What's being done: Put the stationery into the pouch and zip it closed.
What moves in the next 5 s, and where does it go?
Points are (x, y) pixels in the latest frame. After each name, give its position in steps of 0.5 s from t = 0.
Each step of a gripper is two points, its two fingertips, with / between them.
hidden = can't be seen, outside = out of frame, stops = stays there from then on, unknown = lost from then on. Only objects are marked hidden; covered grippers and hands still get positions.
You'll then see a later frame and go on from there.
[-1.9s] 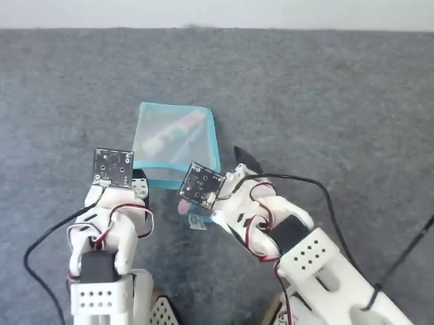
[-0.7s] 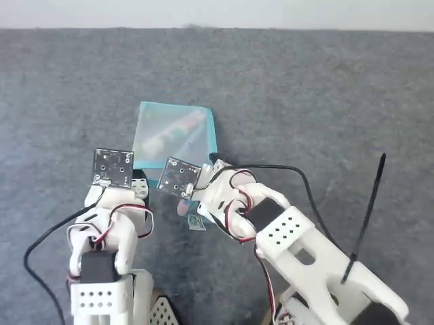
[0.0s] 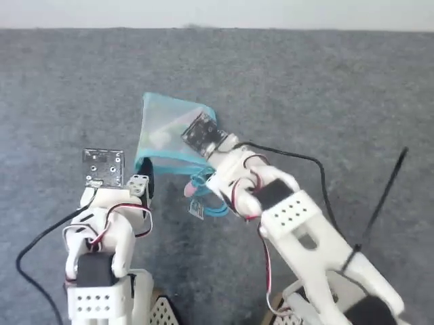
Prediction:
blue mesh zipper pouch: (176, 137) (184, 126) (180, 148) (180, 148) (180, 148) (180, 148) (180, 148) (180, 147) (180, 146) (183, 141) (185, 139)
green and white glue stick: (167, 135) (182, 125) (173, 145) (172, 146) (172, 146) (171, 147) (171, 147) (171, 147) (171, 145) (176, 140) (179, 139)
pink and white stick: (195, 117) (199, 107) (193, 112) (192, 112) (192, 112) (192, 112) (192, 112) (192, 112) (192, 110) (190, 104) (191, 102)
cream and pink highlighter: (174, 124) (183, 110) (175, 128) (174, 129) (174, 129) (174, 130) (174, 130) (173, 130) (174, 128) (175, 123) (176, 123)
green pen: (149, 126) (157, 111) (150, 139) (150, 139) (150, 139) (150, 139) (150, 139) (150, 139) (151, 138) (154, 135) (156, 135)
light blue pen: (191, 137) (201, 129) (203, 143) (203, 143) (203, 142) (203, 142) (203, 142) (203, 142) (203, 140) (206, 133) (209, 130)
left gripper: (124, 168)/(146, 157) (146, 171)/(175, 169) (160, 179)/(183, 179) (134, 172)/(159, 169) (108, 165)/(135, 158) (82, 158)/(111, 148) stops
right gripper: (210, 156)/(214, 151) (216, 156)/(220, 152) (222, 170)/(231, 164) (212, 179)/(224, 173) (202, 188)/(216, 182) (191, 198)/(208, 192) (191, 199)/(206, 192) (194, 198)/(205, 193) (201, 194)/(207, 191) (216, 184)/(221, 182) (226, 177)/(232, 174)

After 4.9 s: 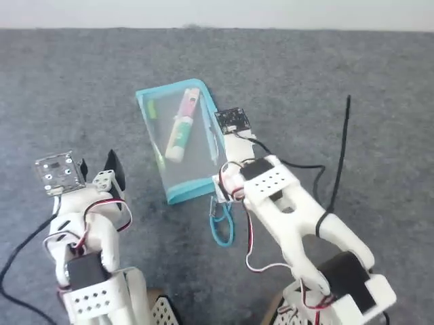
right gripper: (226, 177)/(231, 175) (228, 176)/(233, 174) (229, 176)/(234, 173) (229, 176)/(234, 173) (229, 177)/(235, 174) (226, 179)/(236, 175) (222, 180)/(239, 178) (221, 182)/(243, 181) (224, 186)/(243, 185) (228, 186)/(241, 186) (240, 181)/(249, 179)

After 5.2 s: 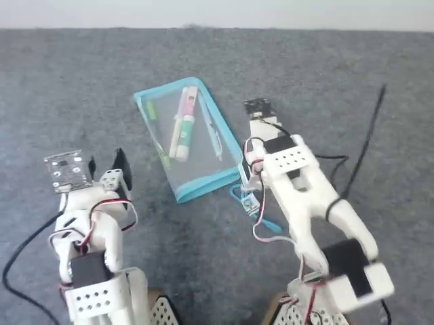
blue mesh zipper pouch: (190, 138) (190, 138) (190, 138) (190, 138) (187, 137) (189, 135) (190, 137) (192, 138) (197, 140) (190, 144) (183, 145)
green and white glue stick: (185, 138) (185, 138) (185, 138) (184, 138) (182, 137) (182, 135) (182, 135) (181, 135) (184, 137) (177, 139) (172, 140)
pink and white stick: (191, 100) (191, 100) (191, 100) (191, 100) (190, 100) (190, 99) (193, 103) (197, 106) (206, 111) (204, 115) (201, 118)
light blue pen: (211, 127) (211, 127) (211, 127) (211, 127) (209, 127) (208, 123) (206, 125) (203, 127) (205, 131) (198, 136) (192, 139)
left gripper: (92, 156)/(121, 148) (130, 162)/(161, 158) (122, 161)/(152, 158) (120, 161)/(150, 158) (120, 161)/(150, 158) (129, 158)/(159, 154) (134, 164)/(165, 161) (140, 169)/(171, 168) (138, 170)/(169, 169) (140, 172)/(159, 172) (136, 172)/(147, 171)
right gripper: (248, 178)/(256, 175) (248, 174)/(268, 164) (244, 180)/(261, 175) (239, 187)/(252, 183) (242, 188)/(248, 186) (247, 171)/(252, 169) (245, 163)/(251, 160) (244, 154)/(249, 152) (244, 148)/(250, 144) (230, 167)/(235, 163) (226, 175)/(236, 166)

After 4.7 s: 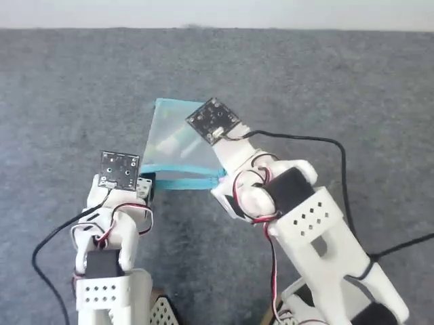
blue mesh zipper pouch: (187, 145) (180, 145) (175, 146) (175, 146) (175, 146) (175, 146) (174, 145) (172, 143) (171, 137) (174, 130) (170, 139)
green and white glue stick: (174, 140) (171, 139) (167, 139) (167, 139) (167, 139) (167, 139) (167, 139) (164, 138) (163, 136) (172, 133) (164, 140)
pink and white stick: (203, 117) (200, 118) (199, 118) (199, 118) (199, 118) (199, 118) (199, 119) (196, 119) (193, 119) (198, 122) (194, 127)
green pen: (155, 135) (150, 135) (147, 134) (147, 134) (147, 134) (147, 134) (147, 134) (144, 134) (142, 130) (148, 122) (142, 129)
light blue pen: (195, 137) (191, 139) (188, 141) (188, 141) (188, 141) (188, 141) (188, 141) (185, 140) (183, 137) (189, 133) (182, 139)
left gripper: (140, 173)/(155, 173) (133, 171)/(143, 170) (127, 169)/(133, 167) (127, 169)/(133, 167) (127, 169)/(133, 167) (127, 169)/(133, 167) (127, 169)/(133, 168) (123, 167)/(132, 165) (130, 167)/(147, 166) (161, 176)/(190, 180) (180, 186)/(204, 190)
right gripper: (224, 175)/(229, 171) (227, 175)/(240, 163) (229, 177)/(249, 160) (216, 186)/(239, 171) (202, 190)/(225, 174) (203, 185)/(224, 163) (200, 173)/(214, 157) (200, 165)/(209, 158) (204, 157)/(209, 152) (210, 150)/(215, 146) (201, 162)/(205, 158)

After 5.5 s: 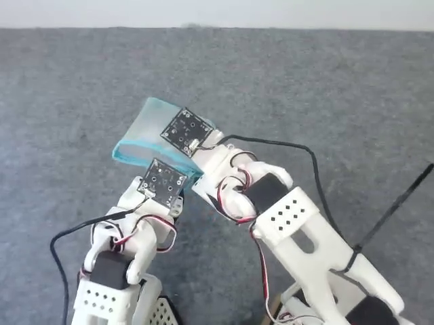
blue mesh zipper pouch: (165, 139) (170, 132) (162, 133) (162, 133) (159, 131) (157, 131) (156, 130) (158, 129) (159, 129) (161, 130) (166, 132)
green and white glue stick: (159, 136) (161, 132) (153, 131) (153, 131) (151, 129) (150, 127) (150, 126) (152, 126) (155, 125) (158, 126) (164, 128)
pink and white stick: (191, 127) (193, 116) (189, 115) (189, 115) (190, 113) (189, 112) (190, 111) (191, 111) (192, 111) (194, 111) (199, 111)
cream and pink highlighter: (167, 130) (170, 123) (163, 122) (163, 122) (162, 119) (161, 118) (161, 117) (162, 117) (163, 116) (166, 117) (170, 119)
green pen: (140, 126) (142, 125) (138, 123) (138, 123) (136, 121) (135, 120) (135, 119) (137, 118) (140, 117) (142, 117) (145, 119)
light blue pen: (177, 139) (181, 131) (174, 131) (174, 131) (172, 129) (171, 128) (171, 127) (173, 128) (175, 128) (178, 129) (182, 132)
left gripper: (176, 187)/(183, 188) (159, 177)/(164, 178) (149, 176)/(154, 177) (149, 176)/(154, 177) (149, 176)/(154, 177) (148, 176)/(153, 176) (148, 176)/(153, 176) (148, 176)/(153, 177) (148, 177)/(153, 178) (143, 176)/(148, 177) (132, 173)/(137, 173)
right gripper: (196, 168)/(201, 163) (220, 163)/(237, 148) (217, 172)/(237, 154) (191, 192)/(207, 164) (176, 174)/(191, 148) (173, 164)/(188, 138) (172, 159)/(186, 134) (175, 159)/(188, 141) (178, 160)/(189, 147) (190, 164)/(201, 151) (214, 174)/(230, 153)

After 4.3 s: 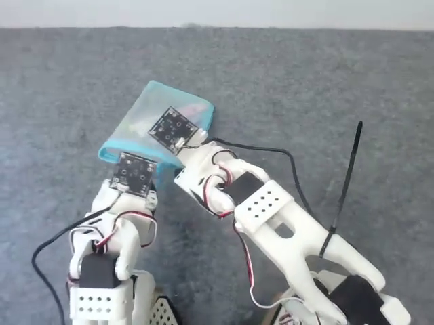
blue mesh zipper pouch: (159, 129) (164, 131) (169, 133) (169, 133) (169, 133) (167, 133) (167, 131) (179, 137) stops
green and white glue stick: (156, 125) (162, 127) (167, 130) (167, 130) (167, 130) (167, 129) (170, 129) (180, 135) (176, 135) stops
pink and white stick: (193, 110) (197, 111) (201, 112) (201, 112) (201, 112) (201, 112) (201, 112) (207, 110) stops
cream and pink highlighter: (164, 116) (169, 118) (173, 120) (173, 120) (173, 120) (172, 120) (172, 118) (181, 123) stops
green pen: (141, 116) (144, 118) (146, 120) (146, 120) (146, 120) (146, 120) (146, 117) (155, 125) stops
light blue pen: (176, 128) (181, 131) (185, 133) (185, 133) (185, 133) (185, 132) (186, 129) (194, 137) (195, 134) stops
left gripper: (148, 177)/(153, 178) (136, 174)/(141, 174) (125, 171)/(130, 171) (125, 171)/(130, 171) (125, 171)/(130, 171) (125, 171)/(130, 171) (125, 171)/(130, 171) (125, 171)/(130, 171) (136, 170)/(141, 170) stops
right gripper: (180, 160)/(190, 150) (204, 170)/(219, 152) (229, 179)/(248, 154) (203, 176)/(222, 152) (178, 173)/(197, 151) (177, 169)/(189, 158) (180, 160)/(184, 156) (220, 165)/(233, 142) (205, 175)/(224, 153) (196, 172)/(215, 150) (188, 169)/(207, 147)

